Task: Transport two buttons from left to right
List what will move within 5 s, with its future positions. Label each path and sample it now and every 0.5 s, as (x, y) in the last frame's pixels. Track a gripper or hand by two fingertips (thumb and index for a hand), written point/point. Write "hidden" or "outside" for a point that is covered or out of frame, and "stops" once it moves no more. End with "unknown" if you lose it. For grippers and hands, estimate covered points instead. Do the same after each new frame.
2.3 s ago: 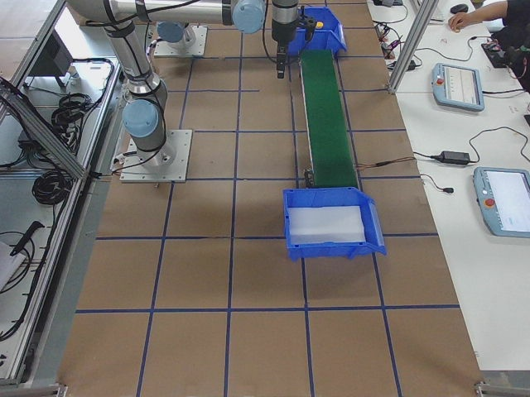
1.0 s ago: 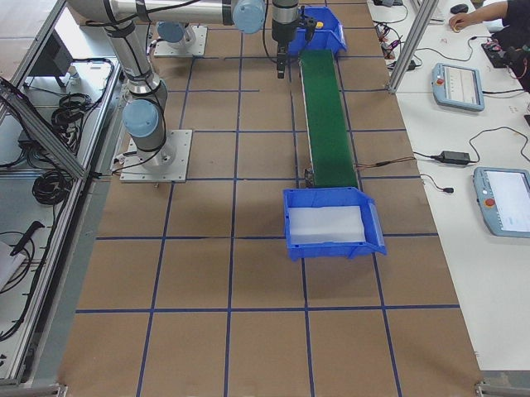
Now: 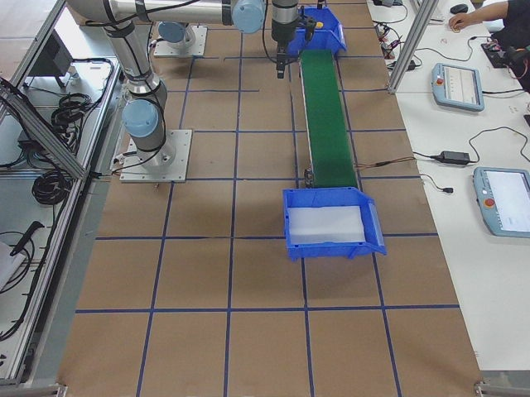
yellow push button: (319, 29) (319, 29) (319, 29) (319, 29) (319, 29) (320, 30) (321, 32) (322, 33) (321, 41) (318, 50) (317, 52)
robot's left gripper: outside/(321, 10) (322, 6)/(323, 16) (320, 14)/(321, 24) (319, 20)/(320, 30) (318, 25)/(319, 30) (320, 18)/(321, 22) (319, 4)/(320, 9) (323, 18)/(325, 22) (319, 36)/(321, 41) (317, 41)/(318, 46) (317, 40)/(319, 47)

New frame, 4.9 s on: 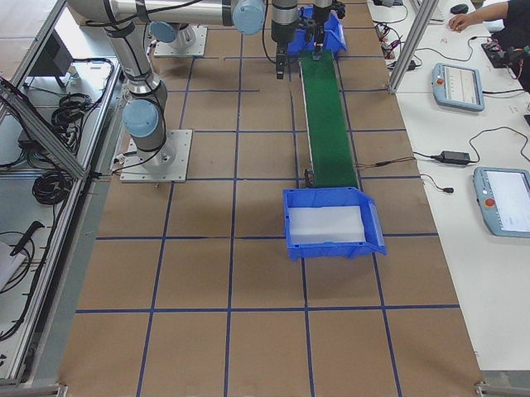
yellow push button: (317, 52) (317, 53) (318, 55) (318, 57) (318, 59) (319, 61) (319, 63) (319, 65) (320, 67) stops
robot's left gripper: (317, 41)/(319, 48) (319, 23)/(322, 33) (309, 4)/(312, 14) (300, 8)/(303, 17) (296, 14)/(299, 23) (296, 17)/(299, 26) (297, 19)/(300, 28) (296, 21)/(299, 30) (296, 22)/(298, 31) (296, 24)/(298, 30) (303, 16)/(304, 20)

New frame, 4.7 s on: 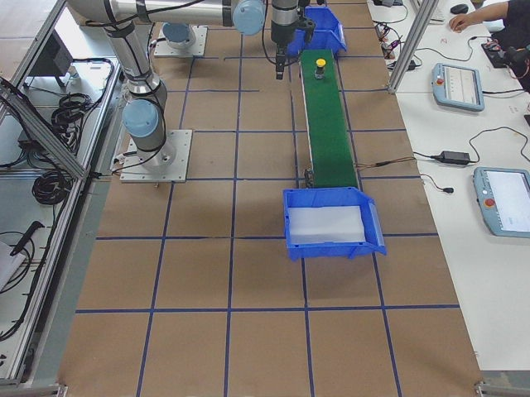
yellow push button: (320, 69) (320, 72) (321, 74) (321, 77) (321, 79) (322, 80) (322, 82) (323, 85) (323, 87) stops
robot's left gripper: (297, 25)/(299, 28) (306, 11)/(307, 14) (315, 8)/(318, 11) (315, 28)/(318, 31) (315, 36)/(316, 40) (317, 40)/(318, 44) (317, 43)/(319, 48) (317, 34)/(321, 44) (308, 10)/(310, 21) outside outside
robot's right gripper: (281, 64)/(279, 79) (282, 63)/(280, 78) (282, 61)/(280, 77) (282, 61)/(280, 77) (282, 61)/(280, 77) (283, 60)/(281, 76) (283, 58)/(281, 74) (282, 66)/(280, 81) (279, 75)/(281, 90) (284, 85)/(292, 100) (295, 104)/(312, 118)

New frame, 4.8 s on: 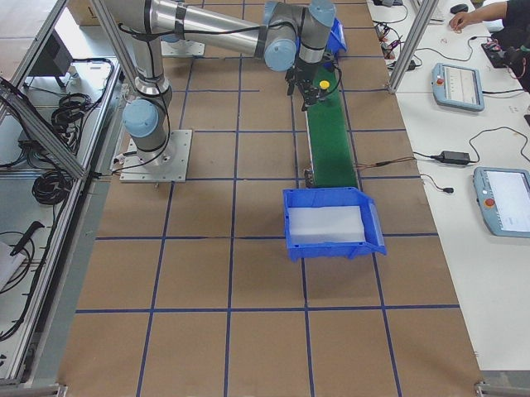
red push button: hidden hidden (320, 59) (321, 60) (321, 62) (321, 64) (322, 66) (322, 69) (322, 71) (323, 73) (323, 75)
robot's right gripper: (290, 95)/(303, 110) (308, 119)/(329, 131) (320, 146)/(345, 151) (321, 155)/(345, 156) (320, 158)/(344, 158) stops

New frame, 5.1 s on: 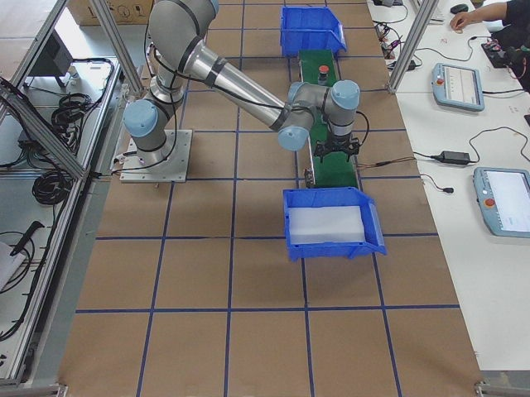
red push button: (323, 75) (323, 78) (323, 79) (324, 81) (324, 83) (325, 85) (325, 88) (326, 90) (326, 92) (326, 94) hidden

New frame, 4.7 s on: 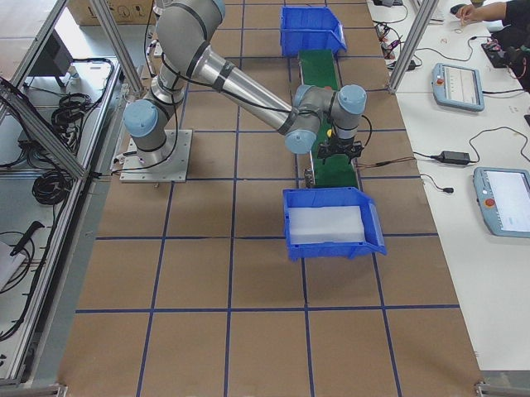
yellow push button: (330, 139) (331, 142) (332, 146) (333, 149) (339, 150) (348, 151) (353, 161) (342, 203) (333, 231) stops
red push button: (326, 95) hidden hidden hidden hidden hidden (329, 111) (329, 113) (330, 116) (330, 119) (330, 121)
human hand: (457, 17)/(461, 22) (455, 20)/(458, 26) (453, 23)/(455, 29) stops
robot's right gripper: (325, 163)/(348, 162) (323, 155)/(347, 154) (322, 150)/(345, 148) (322, 149)/(345, 148) (325, 152)/(342, 151) (334, 152)/(345, 151) (351, 164)/(364, 162) (339, 220)/(351, 217) (326, 231)/(338, 229) (322, 232)/(338, 230) (319, 215)/(343, 212)

